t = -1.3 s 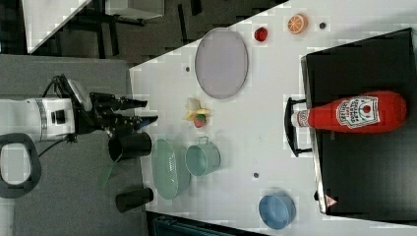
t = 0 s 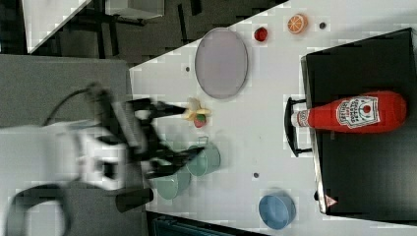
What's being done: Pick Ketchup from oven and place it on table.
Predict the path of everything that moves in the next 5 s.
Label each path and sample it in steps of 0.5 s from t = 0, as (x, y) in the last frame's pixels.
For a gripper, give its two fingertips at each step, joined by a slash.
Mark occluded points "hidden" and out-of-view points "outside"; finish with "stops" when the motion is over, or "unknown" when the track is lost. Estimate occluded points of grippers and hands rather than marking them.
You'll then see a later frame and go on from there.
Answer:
red ketchup bottle: (356, 113) (356, 113) (356, 113) (357, 114) (357, 121) (344, 121) (307, 119) (251, 115) (195, 111) (185, 117) (218, 126)
robot gripper: (186, 110)/(204, 148) (258, 95)/(273, 140) (309, 91)/(321, 137) (339, 96)/(349, 138) (340, 104)/(349, 136) (329, 105)/(337, 136) (295, 104)/(304, 132) (243, 102)/(255, 126) (191, 100)/(205, 120) (182, 107)/(198, 123) (214, 117)/(227, 134)

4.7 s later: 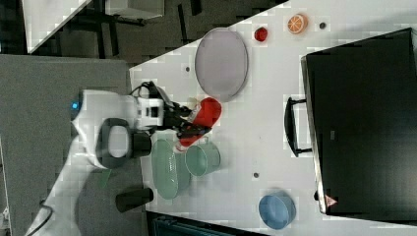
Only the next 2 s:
red ketchup bottle: (200, 123) (231, 128) (252, 132) (256, 136) (258, 138)
robot gripper: (196, 113)/(212, 129) (227, 120)/(240, 137) (223, 119)/(235, 138) (165, 107)/(182, 128) (135, 100)/(154, 123)

